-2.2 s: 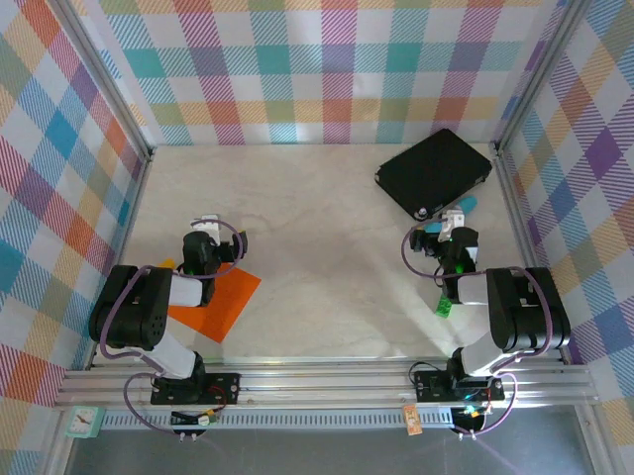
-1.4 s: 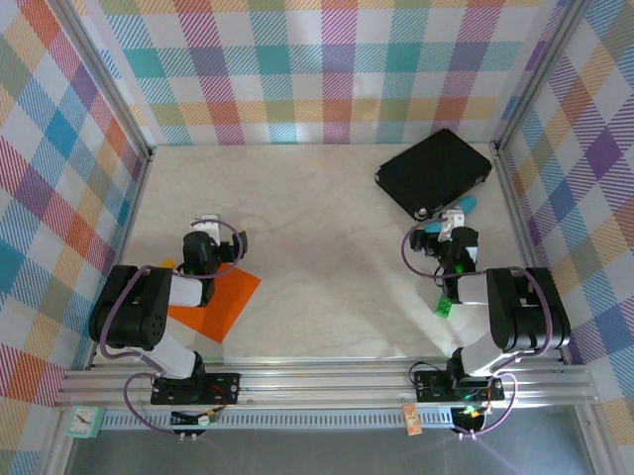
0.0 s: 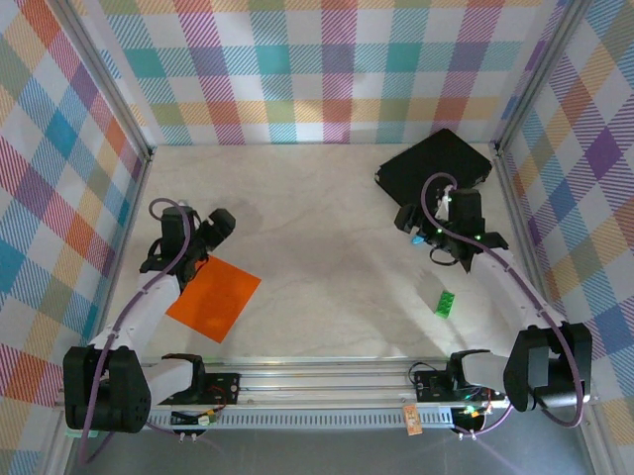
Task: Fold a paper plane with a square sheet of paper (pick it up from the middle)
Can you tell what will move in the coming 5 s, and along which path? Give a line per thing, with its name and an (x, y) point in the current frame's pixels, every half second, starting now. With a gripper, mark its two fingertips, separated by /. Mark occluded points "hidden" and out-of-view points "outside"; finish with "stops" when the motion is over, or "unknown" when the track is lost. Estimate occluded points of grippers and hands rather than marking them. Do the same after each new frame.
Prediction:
orange paper sheet: (214, 298) (245, 292) (276, 286) (307, 280) (308, 279) (313, 276) (331, 277) stops
robot's left gripper: (205, 236)/(226, 218) (214, 280)/(224, 270) (236, 273)/(246, 265) (319, 271)/(328, 268) (261, 259)/(274, 247) (248, 271)/(267, 254) (256, 272)/(283, 257) (292, 264)/(325, 263) (316, 269)/(346, 276) (314, 272)/(342, 279) (314, 273)/(339, 279)
robot's right gripper: (399, 218)/(427, 230) (377, 227)/(397, 237) (366, 226)/(387, 237) (364, 230)/(387, 242) (319, 248)/(340, 254) (310, 251)/(333, 258) (330, 250)/(358, 268) (379, 239)/(409, 256) (387, 247)/(415, 265) stops

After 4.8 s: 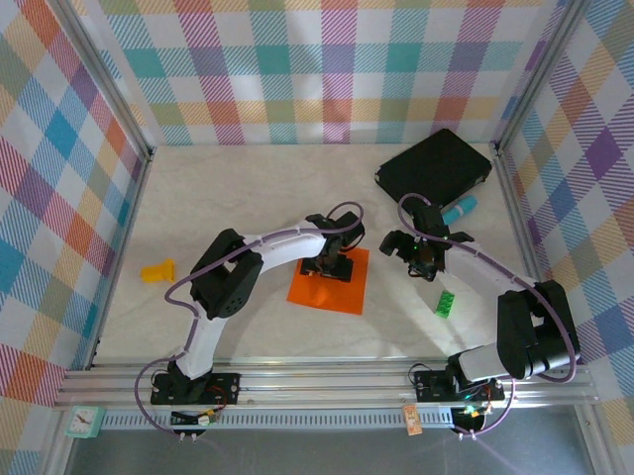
orange paper sheet: (329, 276) (329, 276) (328, 276) (327, 277) (326, 277) (332, 258) (333, 255) (329, 263) stops
robot's left gripper: (314, 273)/(340, 279) (313, 272)/(340, 278) (312, 276)/(342, 282) (317, 281)/(344, 286) (317, 281)/(332, 283) (313, 255)/(317, 254) (326, 265)/(329, 263) (317, 272)/(320, 271) (317, 272)/(321, 271) (306, 272)/(321, 267) (305, 273)/(318, 269)
robot's right gripper: (387, 249)/(415, 267) (387, 249)/(415, 267) (387, 249)/(415, 267) (388, 250)/(415, 268) (388, 249)/(416, 268) (383, 247)/(410, 266) (375, 247)/(394, 261) (350, 261)/(354, 264) (335, 271)/(336, 272) (336, 273)/(338, 273) (333, 264)/(337, 266)

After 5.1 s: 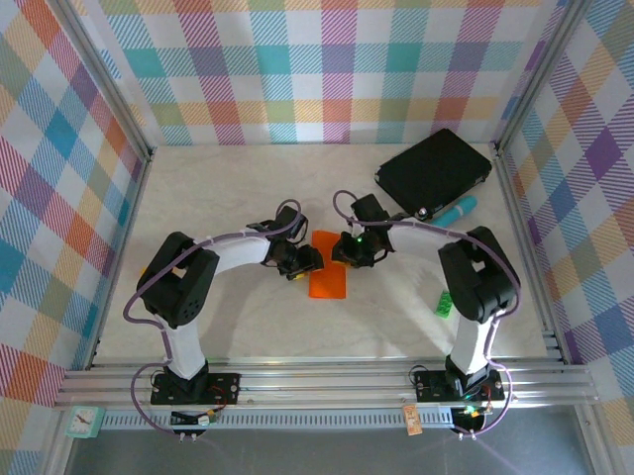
robot's right gripper: (334, 260)/(339, 262) (358, 249)/(369, 255) (353, 254)/(363, 260) (347, 252)/(356, 258) (357, 251)/(365, 257) (359, 251)/(368, 256) (355, 254)/(364, 260) (352, 255)/(360, 260) (358, 253)/(366, 258) (363, 251)/(371, 257) (357, 254)/(365, 260)

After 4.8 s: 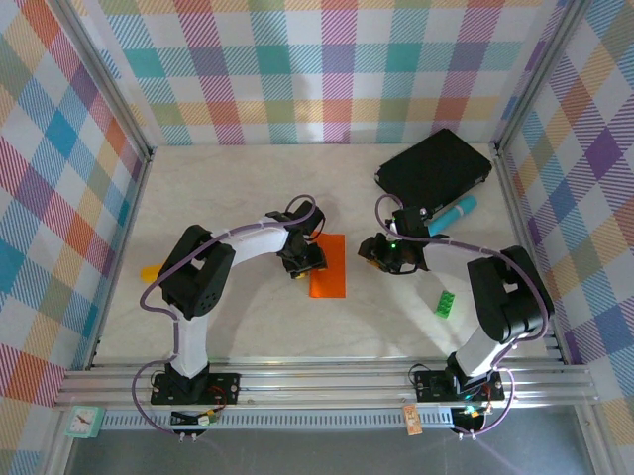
robot's left gripper: (305, 279)/(320, 275) (305, 279)/(321, 275) (305, 279)/(321, 276) (305, 279)/(321, 276) (306, 278)/(321, 274) (305, 266)/(317, 261) (328, 262)/(328, 262) (326, 269)/(326, 269) (313, 269)/(313, 269) (312, 263)/(312, 263) (320, 260)/(320, 260)
robot's right gripper: (359, 254)/(366, 260) (353, 258)/(361, 264) (344, 261)/(350, 266) (334, 263)/(336, 264) (336, 269)/(337, 269) stops

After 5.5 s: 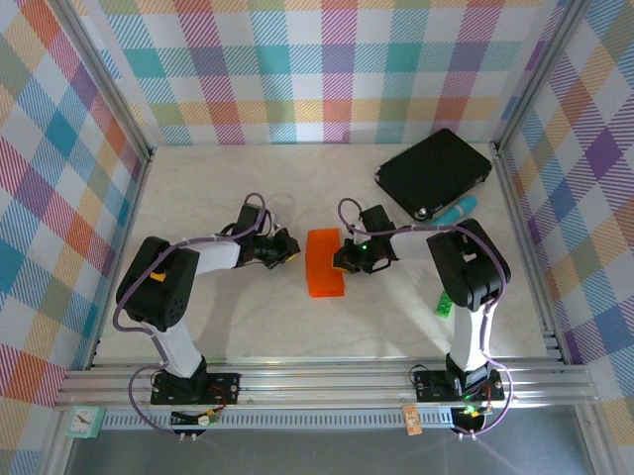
robot's left gripper: (300, 251)/(300, 251) (321, 250)/(321, 250) (304, 247)/(304, 246) (320, 239)/(321, 239) (308, 237)/(308, 237) (305, 232)/(305, 232) (310, 235)/(310, 235) (298, 222)/(298, 222) (313, 263)/(313, 263) (315, 264)/(315, 264) (312, 269)/(312, 269)

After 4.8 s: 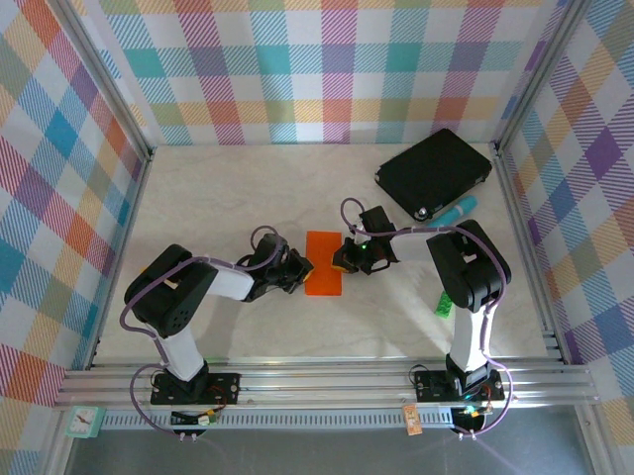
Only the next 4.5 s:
robot's left gripper: (313, 269)/(313, 269) (302, 271)/(302, 271) (315, 275)/(315, 275) (308, 283)/(309, 283) (292, 283)/(292, 283) (310, 281)/(310, 281) (289, 284)/(290, 282) (285, 275)/(301, 263) (286, 264)/(313, 252) (320, 254)/(334, 250)
robot's right gripper: (335, 271)/(336, 271) (335, 271)/(336, 271) (335, 271)/(336, 271) (335, 271)/(336, 271) (335, 271)/(336, 271) (335, 271)/(336, 271) (334, 267)/(334, 267) (335, 249)/(351, 254) (349, 267)/(377, 276) (347, 263)/(368, 275)

